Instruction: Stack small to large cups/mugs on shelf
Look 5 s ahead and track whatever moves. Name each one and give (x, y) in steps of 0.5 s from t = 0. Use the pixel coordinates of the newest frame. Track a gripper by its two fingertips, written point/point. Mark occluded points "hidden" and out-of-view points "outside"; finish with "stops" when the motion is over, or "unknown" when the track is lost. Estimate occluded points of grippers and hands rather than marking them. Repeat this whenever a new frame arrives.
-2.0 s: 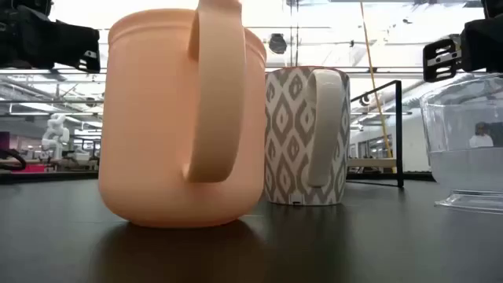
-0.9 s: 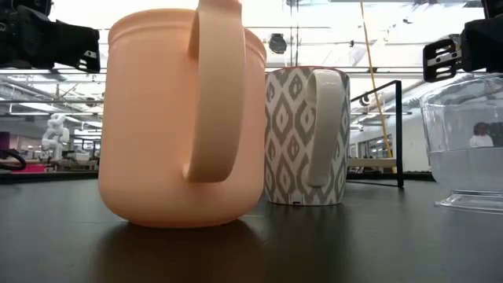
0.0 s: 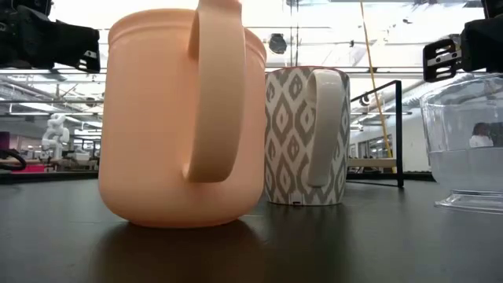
left gripper: (97, 53)/(94, 61) (97, 53)/(94, 61) (97, 50)/(94, 58) (97, 47)/(93, 54) (98, 45)/(93, 52) (99, 51)/(94, 58) (104, 53)/(98, 61) (130, 19)/(122, 25) (169, 10)/(161, 13) (209, 7)/(201, 8) (246, 5)/(237, 7)

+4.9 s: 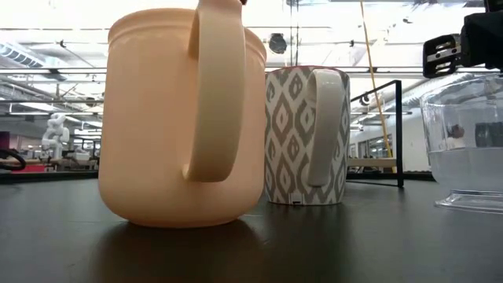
left gripper: (240, 2)/(231, 5) (269, 14)/(263, 14) (283, 26)/(264, 29) (297, 38)/(265, 44) (299, 48)/(269, 55) (300, 57)/(273, 67) (302, 76)/(277, 86) (301, 82)/(276, 91) (297, 83)/(276, 91) (293, 88)/(278, 93) (288, 92)/(279, 95)

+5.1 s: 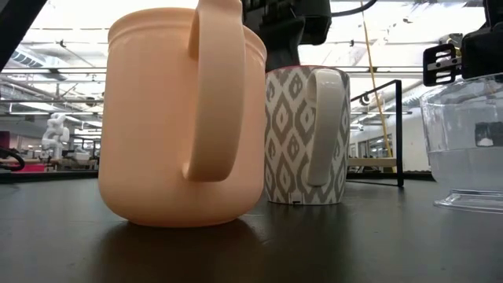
gray and white patterned mug: (304, 135) (303, 131) (305, 118) (290, 94) (274, 76) (249, 38) hidden hidden hidden hidden hidden
left gripper: (287, 93)/(280, 96) (285, 90)/(278, 93) (283, 80)/(277, 83) (269, 61)/(263, 63) (258, 49)/(252, 51) (234, 12)/(228, 14) (218, 17)/(212, 19) (204, 33)/(198, 35) (195, 50)/(189, 52) (190, 68)/(184, 69) (186, 83)/(180, 85)

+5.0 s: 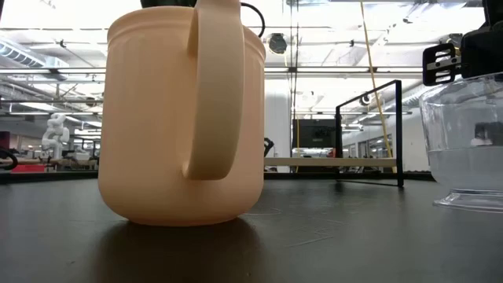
left gripper: (186, 83)/(180, 85) (185, 87)/(178, 89) (189, 87)/(174, 89) (200, 81)/(167, 83) (198, 61)/(163, 63) (209, 33)/(171, 35) (194, 28)/(156, 30) (168, 39)/(137, 43) (153, 50)/(123, 57) (138, 62)/(110, 72) (142, 58)/(111, 70)

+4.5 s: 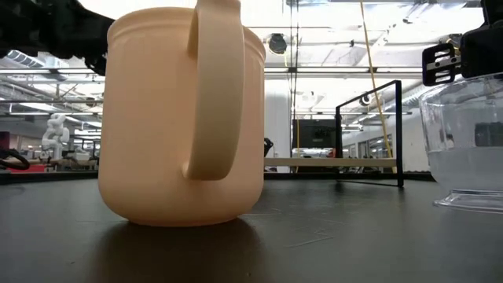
left gripper: (138, 62)/(110, 72) (142, 58)/(111, 70) (146, 54)/(112, 68) (148, 52)/(112, 67) (153, 49)/(119, 64) (161, 44)/(130, 59) (163, 44)/(132, 59) (165, 43)/(134, 58) (165, 43)/(133, 58) (163, 43)/(132, 58) (160, 46)/(128, 61)
right gripper: (424, 68)/(429, 66) (424, 67)/(429, 65) (424, 66)/(429, 64) (424, 63)/(428, 62) (423, 60)/(428, 58) (419, 56)/(423, 54) (408, 48)/(413, 47) (398, 41)/(403, 40) (364, 23)/(369, 23) (319, 15)/(325, 17) (288, 28)/(295, 31)

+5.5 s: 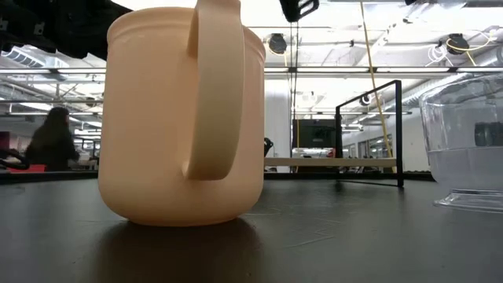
left gripper: (157, 49)/(126, 63) (163, 47)/(132, 62) (166, 43)/(135, 57) (144, 31)/(122, 45) (116, 17)/(105, 32) (109, 25)/(101, 39) (132, 19)/(111, 35) (144, 14)/(123, 23) (163, 8)/(146, 13) (181, 11)/(164, 14) (193, 19)/(174, 20)
right gripper: (287, 15)/(293, 17) (336, 6)/(342, 8) (375, 18)/(380, 20) (393, 25)/(398, 26) (406, 29)/(411, 31) (415, 44)/(420, 43) (416, 46)/(420, 45) (416, 48)/(420, 48) (416, 50)/(420, 50) stops

